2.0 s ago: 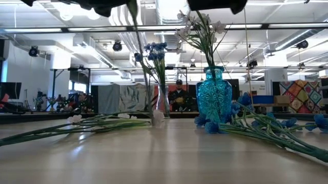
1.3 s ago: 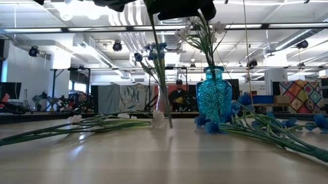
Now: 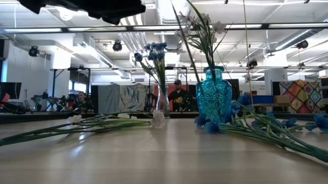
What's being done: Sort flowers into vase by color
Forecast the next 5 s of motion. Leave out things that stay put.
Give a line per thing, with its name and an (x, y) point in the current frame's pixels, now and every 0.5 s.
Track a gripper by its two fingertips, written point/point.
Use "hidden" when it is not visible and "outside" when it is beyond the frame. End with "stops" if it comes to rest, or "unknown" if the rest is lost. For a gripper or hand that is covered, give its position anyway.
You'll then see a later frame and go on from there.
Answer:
white tulip: (186, 40) (209, 21) (219, 16) (219, 24) (218, 34) (217, 42) (218, 44) (219, 45) (219, 48) (220, 50) (217, 56)
robot's left gripper: (142, 9)/(139, 6) (125, 18)/(120, 13) (117, 18)/(113, 13) (117, 22)/(113, 18) (117, 23)/(113, 19) (114, 24)/(111, 20) (107, 26)/(104, 24) (105, 21)/(103, 19) (105, 22)/(103, 20) (103, 29)/(101, 27) (103, 31)/(101, 28)
robot's right gripper: outside outside outside outside (211, 13)/(214, 16) (209, 12)/(214, 17) (211, 10)/(216, 15) (225, 5)/(228, 9) outside outside/(266, 8) (294, 42)/(305, 49)

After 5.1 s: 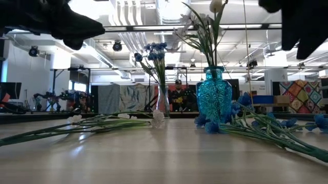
blue flower bunch: (266, 130) (266, 130) (270, 129) (287, 127) (287, 127) (272, 108) (252, 84) hidden hidden hidden (192, 3)
robot's left gripper: (103, 31)/(101, 28) (102, 34)/(100, 31) (100, 34)/(97, 32) (100, 34)/(97, 32) (99, 34)/(96, 31) (99, 34)/(96, 31) (98, 34)/(95, 31) (96, 33)/(93, 30) (95, 32)/(92, 29) (97, 26)/(95, 23) (104, 33)/(103, 31)
robot's right gripper: (292, 50)/(305, 58) (262, 97)/(303, 110) (262, 137)/(296, 136) (313, 129)/outside (315, 130)/outside (305, 148)/outside outside outside outside outside outside

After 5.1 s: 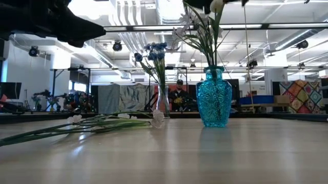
blue flower bunch: (192, 3) (188, 27) (186, 40) (182, 44) (176, 50) (172, 56) (171, 62) (169, 67) (167, 69) stops
robot's left gripper: (105, 32)/(103, 30) (105, 31)/(103, 29) (105, 31)/(103, 29) (105, 31)/(103, 29) (105, 31)/(103, 29) (105, 31)/(103, 29) (105, 31)/(103, 29) (105, 31)/(103, 29) (104, 32)/(103, 30) (105, 40)/(104, 38) (110, 60)/(109, 58)
robot's right gripper: (184, 3)/(184, 4) (183, 36)/(183, 36) (180, 48)/(180, 48) (176, 48)/(176, 48) (171, 57)/(172, 57) (166, 61)/(168, 63) (167, 63)/(170, 66) (172, 60)/(176, 64) (179, 55)/(183, 58) (192, 40)/(192, 40) (208, 51)/(208, 51)

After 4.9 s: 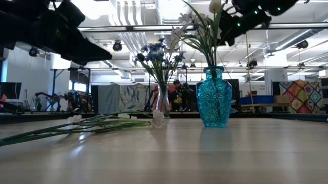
white tulip: hidden hidden hidden hidden hidden hidden hidden hidden (218, 3) (208, 6) (210, 19)
robot's left gripper: (110, 57)/(109, 55) (113, 62)/(111, 61) (113, 58)/(112, 56) (114, 54)/(113, 52) stops
robot's right gripper: (204, 46)/(204, 46) (229, 64)/(230, 64) (267, 77)/(268, 77) outside outside outside (241, 5)/(242, 5) outside outside outside outside

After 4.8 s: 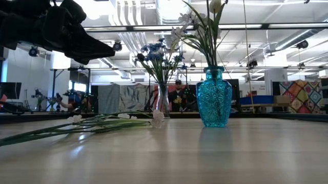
white tulip: (208, 10) (212, 33) (212, 48) (212, 56) stops
dark blue tulip: hidden hidden hidden hidden hidden hidden hidden hidden (49, 66) (105, 25) (138, 8)
robot's left gripper: (114, 53)/(112, 51) (114, 53)/(112, 51) (114, 53)/(112, 51) (112, 58)/(111, 56) (95, 65)/(92, 63) outside outside outside (85, 46)/(85, 46) outside outside
robot's right gripper: outside (207, 1)/(209, 3) (209, 12)/(213, 15) (230, 7)/(230, 13) (255, 46)/(255, 46) (254, 45)/(254, 45) (254, 47)/(254, 47) (253, 47)/(253, 47) (251, 46)/(251, 46) (247, 44)/(247, 44) (246, 43)/(246, 44)

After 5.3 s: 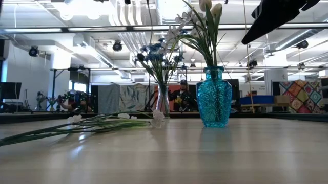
dark blue tulip: (149, 9) (159, 32) (160, 48) (159, 53) (159, 58) (159, 60) (160, 60) (162, 60) (163, 62) (164, 63) (165, 65)
clear glass vase: (163, 102) (163, 102) (163, 102) (163, 102) (163, 102) (164, 102) (166, 101) (167, 101) stops
blue flower bunch: (155, 72) (155, 72) (155, 72) (155, 72) (155, 72) (156, 71) (158, 71) (160, 70) (162, 70) stops
robot's left gripper: outside (159, 8)/(159, 8) (158, 22)/(158, 22) (157, 27)/(157, 27) (156, 32)/(156, 32) (155, 40)/(155, 40) (157, 37)/(157, 36) (158, 34)/(158, 34) (160, 34)/(159, 30) (161, 38)/(160, 35) (162, 42)/(162, 39)

